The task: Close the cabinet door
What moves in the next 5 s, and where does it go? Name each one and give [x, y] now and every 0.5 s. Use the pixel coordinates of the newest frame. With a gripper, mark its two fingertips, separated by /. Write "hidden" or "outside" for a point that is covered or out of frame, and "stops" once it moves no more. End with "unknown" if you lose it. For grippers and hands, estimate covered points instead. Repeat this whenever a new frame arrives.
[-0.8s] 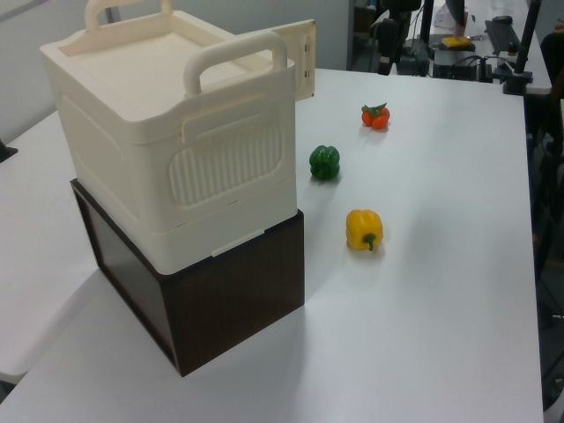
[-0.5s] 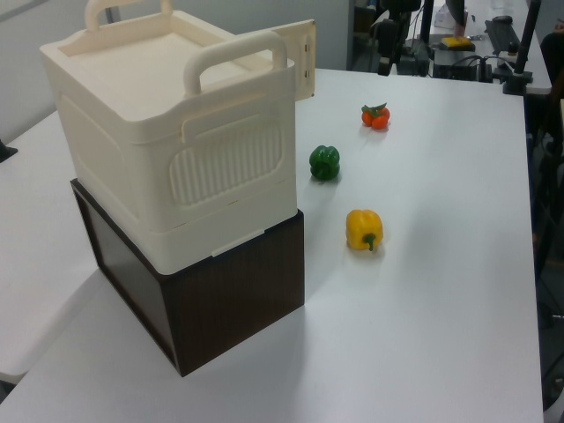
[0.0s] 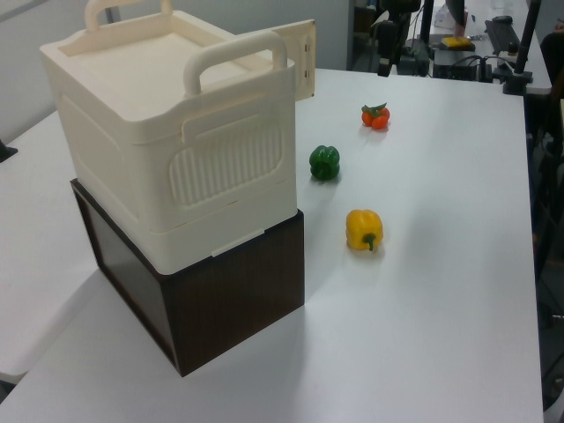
cream cabinet door: [263, 71] [263, 71] [263, 71] [263, 71] [263, 71] [263, 72] [266, 74] [271, 80] [272, 88] [262, 99] hidden
black robot gripper: [382, 75]/[386, 66] [379, 72]/[383, 64] [369, 65]/[374, 58] [339, 43]/[346, 39] [305, 42]/[312, 38] [289, 44]/[296, 40] [285, 53]/[292, 48] [284, 67]/[291, 62] [281, 84]/[288, 77] [278, 102]/[284, 95] [272, 118]/[278, 111]

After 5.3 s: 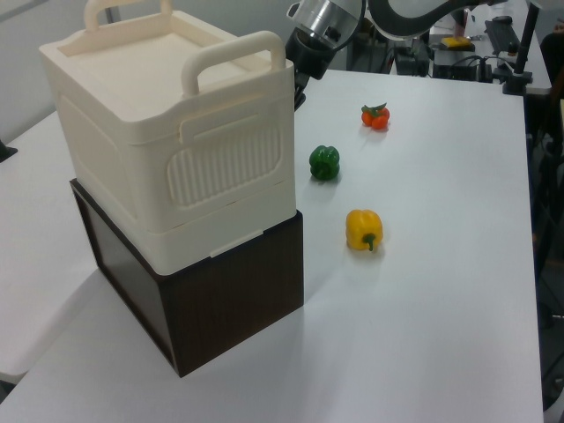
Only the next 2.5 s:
black robot gripper: [266, 126]/[271, 118] [294, 128]/[298, 118] [353, 94]/[359, 85] [405, 65]/[409, 56] [415, 52]/[418, 44] [410, 54]/[413, 46]

